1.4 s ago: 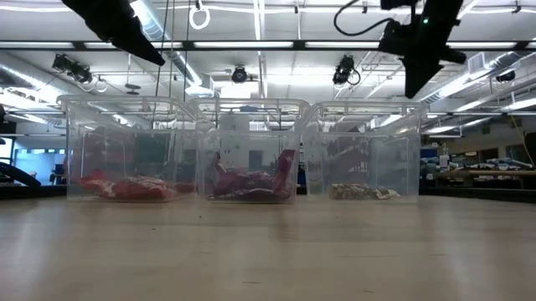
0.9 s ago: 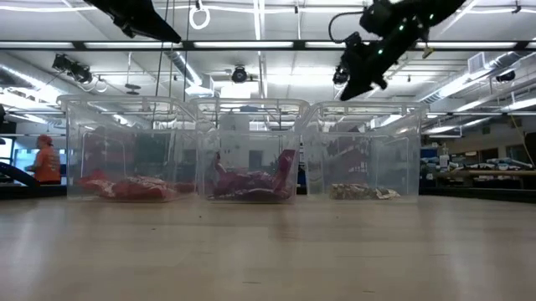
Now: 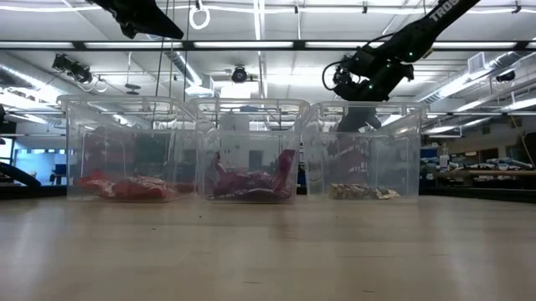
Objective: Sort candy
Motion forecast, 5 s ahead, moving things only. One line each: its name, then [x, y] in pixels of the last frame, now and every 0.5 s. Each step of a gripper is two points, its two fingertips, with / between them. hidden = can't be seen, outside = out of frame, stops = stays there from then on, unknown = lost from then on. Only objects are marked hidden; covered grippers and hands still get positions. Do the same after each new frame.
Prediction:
robot's left gripper: [182, 37]/[182, 37] [182, 37]/[182, 37] [182, 38]/[182, 38] [147, 80]/[147, 80] [162, 101]/[162, 101] [173, 115]/[173, 115] [177, 116]/[177, 116] [178, 99]/[178, 99] [168, 7]/[168, 7] outside outside
robot's right gripper: [336, 134]/[336, 134] [333, 134]/[333, 134] [353, 109]/[353, 109] [415, 97]/[415, 97] [419, 115]/[419, 115] [413, 123]/[413, 123] [412, 121]/[412, 121] [425, 118]/[425, 118] [402, 52]/[402, 52] outside outside

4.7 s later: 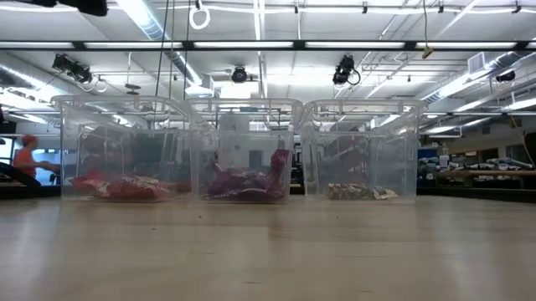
robot's left gripper: outside outside outside [93, 3]/[93, 2] [121, 46]/[121, 46] [131, 67]/[131, 67] stops
robot's right gripper: outside outside outside [440, 32]/[440, 32] [440, 38]/[440, 38] [437, 47]/[437, 47] stops

